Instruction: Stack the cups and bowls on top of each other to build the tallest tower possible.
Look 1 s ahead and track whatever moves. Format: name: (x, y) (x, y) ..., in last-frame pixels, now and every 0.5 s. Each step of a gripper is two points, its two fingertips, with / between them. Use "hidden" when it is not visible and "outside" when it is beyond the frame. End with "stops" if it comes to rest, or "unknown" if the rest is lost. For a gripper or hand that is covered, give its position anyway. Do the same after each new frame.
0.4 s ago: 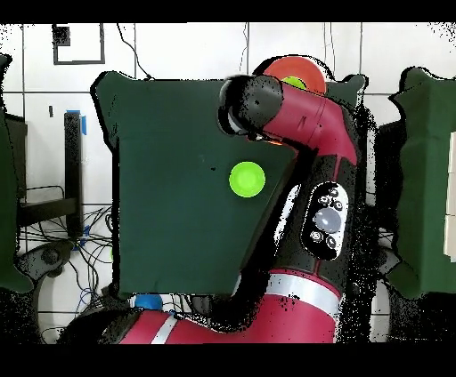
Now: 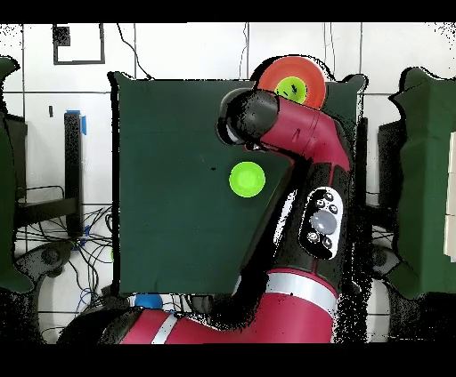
gripper: (253, 124)/(259, 138) (251, 139)/(256, 153) (252, 153)/(257, 167)

